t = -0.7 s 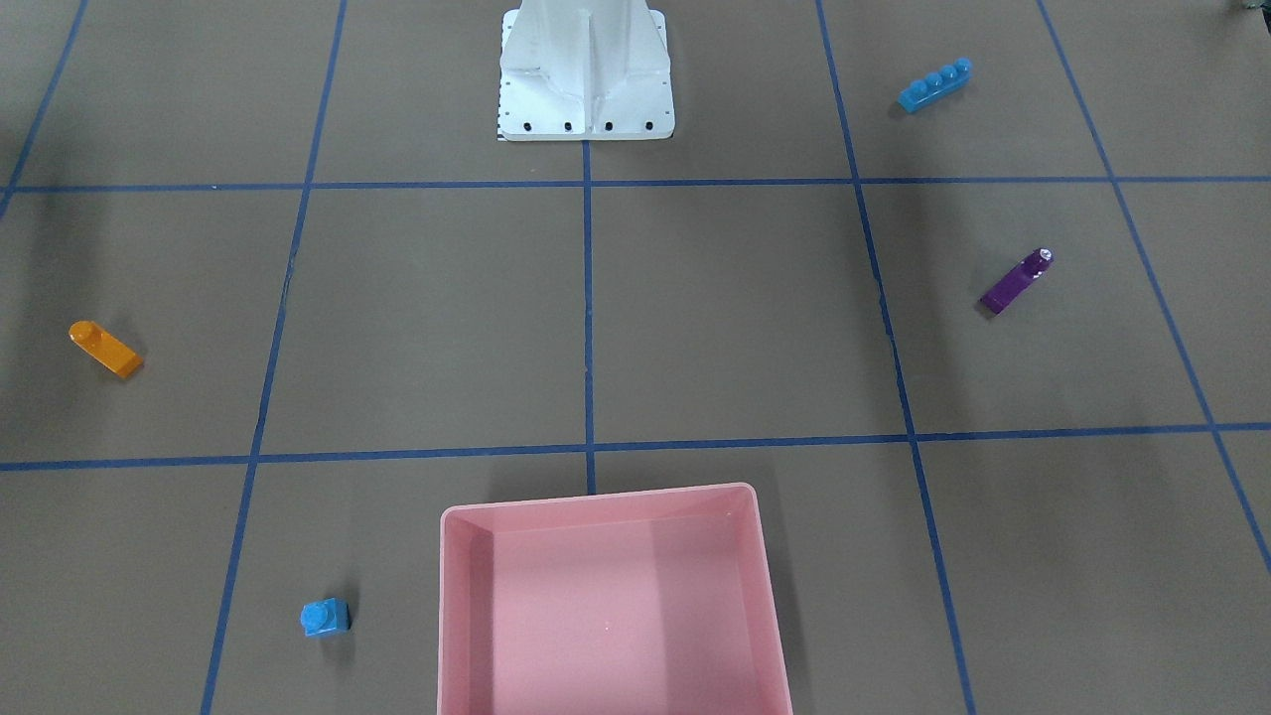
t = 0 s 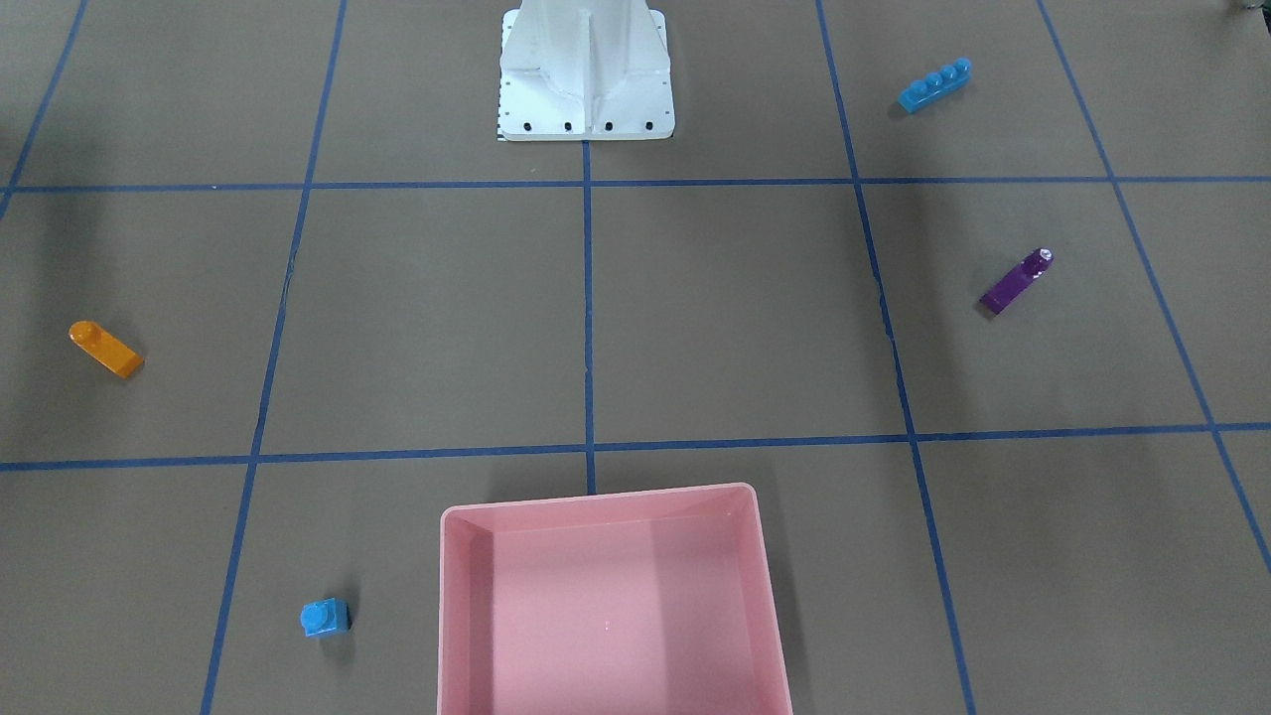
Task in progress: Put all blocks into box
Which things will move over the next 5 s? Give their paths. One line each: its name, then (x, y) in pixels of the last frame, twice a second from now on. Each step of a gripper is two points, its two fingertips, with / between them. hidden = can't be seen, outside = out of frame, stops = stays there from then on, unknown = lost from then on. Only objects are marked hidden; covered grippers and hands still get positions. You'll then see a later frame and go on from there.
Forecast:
orange block: (105, 350) (105, 350) (105, 350) (105, 350) (105, 350) (109, 351) (114, 353) (119, 355) (212, 404) (357, 470) (470, 528)
robot's right gripper: outside outside (25, 327)/outside (133, 338)/(52, 385) (121, 339)/(51, 386) (135, 334)/(74, 379) (137, 342)/(99, 372) (141, 355)/(117, 373) (239, 407)/(209, 423) (391, 461)/(355, 473) (502, 554)/(464, 562)

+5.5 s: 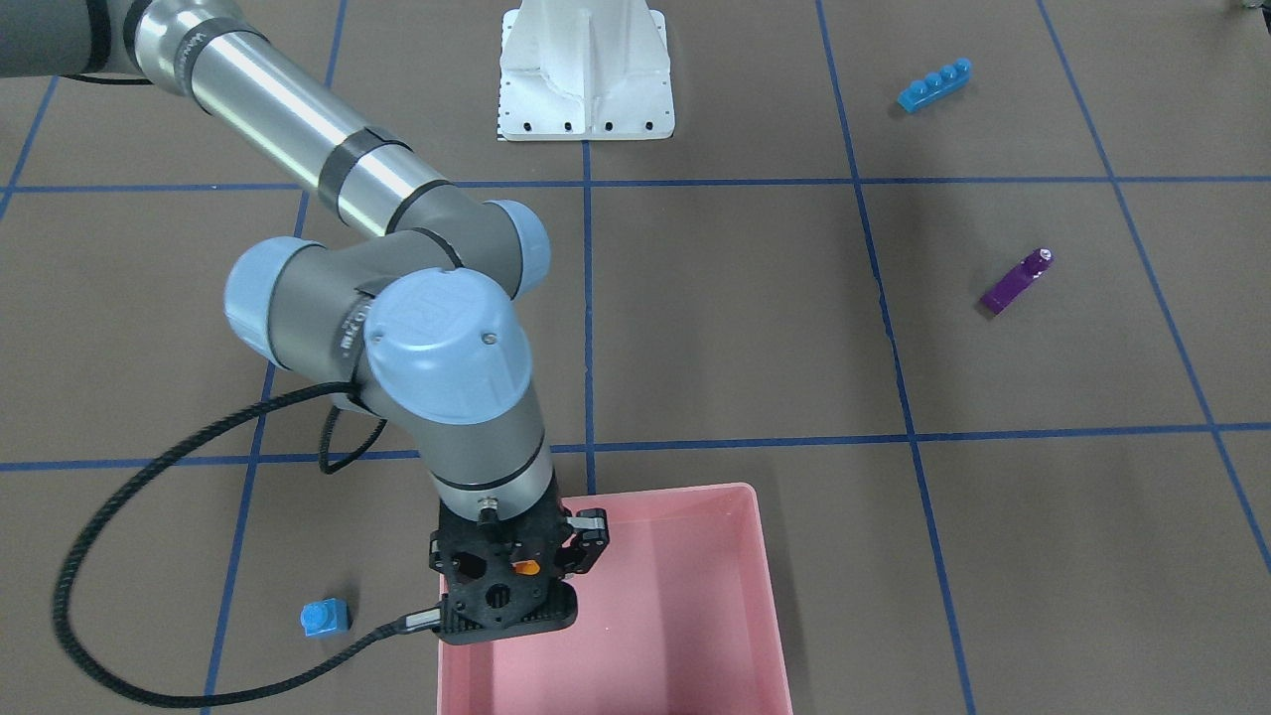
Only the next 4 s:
orange block: (528, 568) (567, 569) (606, 570) (624, 570) stops
robot's left gripper: outside outside outside outside outside/(1248, 259) (1215, 306)/(1140, 272) (1111, 313)/(1049, 276) (1069, 303)/(1013, 264) (1053, 294)/(1009, 262)
robot's right gripper: (590, 593)/(554, 597) (629, 576)/(595, 578) (654, 560)/(583, 567) (624, 541)/(527, 556) (482, 496)/(383, 516) (305, 384)/(207, 404) (230, 312)/(134, 332) (203, 284)/(109, 303) (203, 281)/(108, 300)

